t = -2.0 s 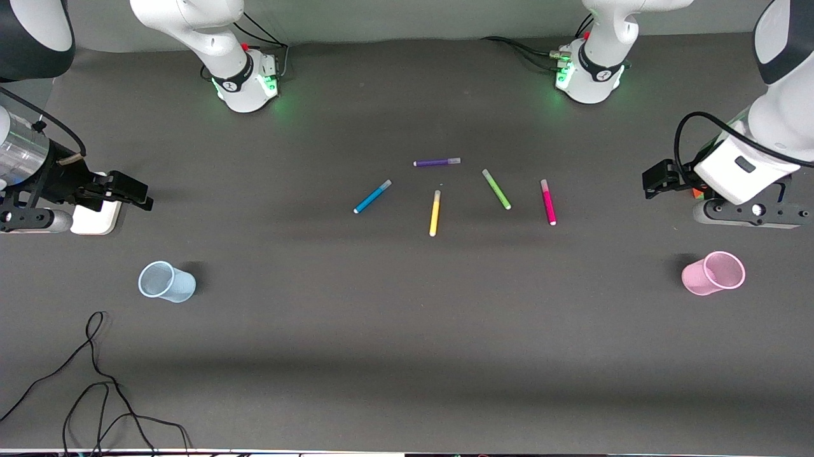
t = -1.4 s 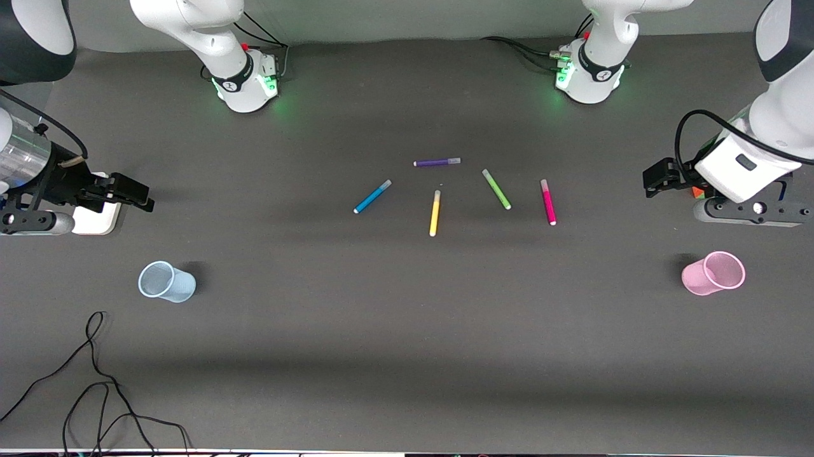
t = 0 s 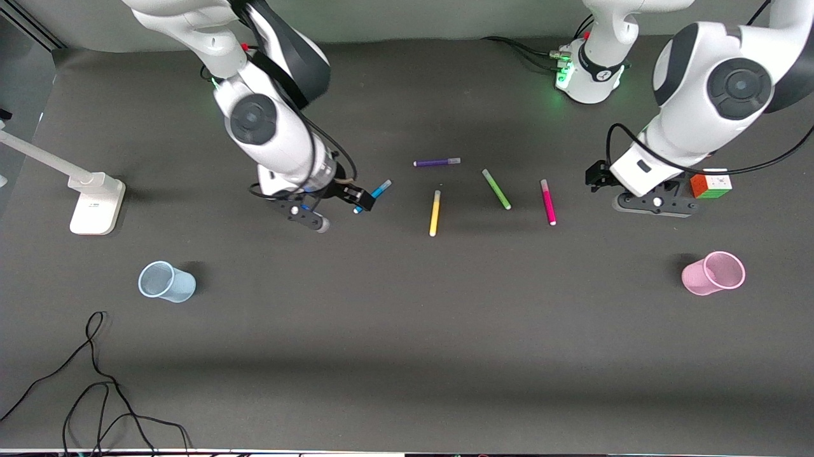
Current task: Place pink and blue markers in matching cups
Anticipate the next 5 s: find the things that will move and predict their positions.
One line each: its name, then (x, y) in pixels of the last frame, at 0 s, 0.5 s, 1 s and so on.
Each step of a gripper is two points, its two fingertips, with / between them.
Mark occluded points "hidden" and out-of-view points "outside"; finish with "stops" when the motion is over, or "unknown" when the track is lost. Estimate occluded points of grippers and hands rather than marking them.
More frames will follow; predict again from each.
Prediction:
blue marker: (371, 197) (371, 197) (371, 197) (371, 197) (372, 197) (372, 199) (371, 201) (364, 203) hidden (267, 222) (210, 246)
pink marker: (548, 202) (548, 202) (548, 202) (548, 202) (548, 202) (548, 202) (548, 202) (545, 203) (544, 205) (552, 205) (590, 201)
robot's left gripper: (594, 188)/(638, 192) (570, 187)/(610, 191) (540, 179)/(576, 183) (531, 187)/(563, 191) (525, 195)/(556, 199) (527, 191)/(557, 194) (531, 192)/(554, 195) (537, 194)/(545, 195) (537, 196)/(545, 196) (537, 195)/(545, 195) (563, 186)/(572, 184)
robot's right gripper: (332, 191)/(365, 206) (346, 192)/(375, 208) (355, 197)/(381, 213) (357, 195)/(380, 209) (360, 196)/(378, 207) (363, 197)/(376, 206) (368, 201)/(372, 204) (360, 204)/(364, 207) (327, 207)/(333, 210) (264, 223)/(271, 225) (198, 245)/(206, 248)

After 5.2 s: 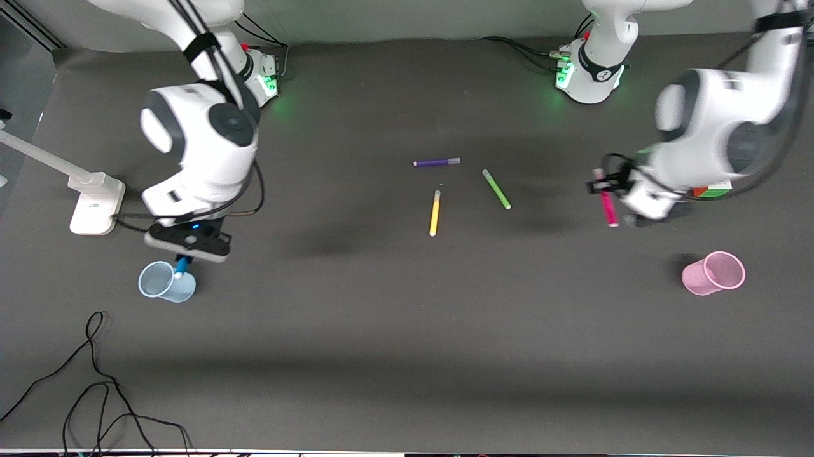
blue marker: (186, 256) (135, 288) (131, 301) (141, 300) (151, 295) (152, 294) (151, 292) (149, 290) (147, 288) (150, 286) hidden
pink marker: (607, 199) (674, 206) (711, 217) (727, 234) (722, 239) (723, 242) (723, 246) (720, 248) (723, 249) (719, 257) (710, 270)
robot's left gripper: (595, 187)/(604, 185) (665, 196)/(673, 194) (698, 207)/(703, 204) (721, 225)/(724, 222) (710, 232)/(712, 227) (716, 236)/(717, 230) (716, 242)/(716, 236) (709, 241)/(710, 234) (717, 244)/(717, 237) (717, 248)/(717, 241) (724, 255)/(724, 236)
robot's right gripper: (178, 258)/(187, 260) (127, 287)/(137, 289) (124, 305)/(133, 307) (136, 303)/(144, 304) (146, 296)/(154, 297) (144, 296)/(152, 297) (142, 295)/(149, 297) (142, 292)/(149, 294) (141, 287)/(147, 290) (138, 287)/(146, 291) (134, 291)/(143, 296)

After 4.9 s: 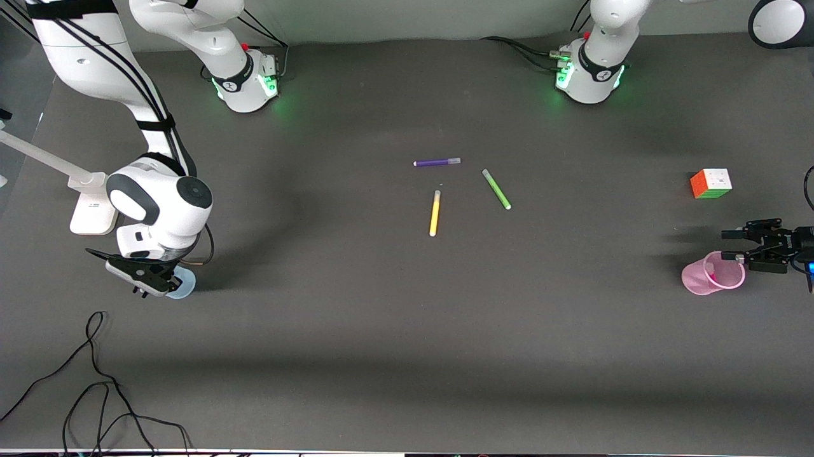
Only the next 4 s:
robot's left gripper: (721, 254)/(721, 235) (742, 252)/(747, 233) (747, 237)/(764, 218) (700, 213)/(738, 200) (612, 206)/(663, 208) (625, 207)/(675, 221) (624, 187)/(675, 200) (640, 162)/(694, 181) (643, 164)/(700, 176)
robot's right gripper: (135, 291)/(143, 295) (118, 289)/(146, 302) (112, 280)/(153, 293) (117, 254)/(160, 261) (94, 217)/(139, 218) (88, 201)/(133, 200) stops

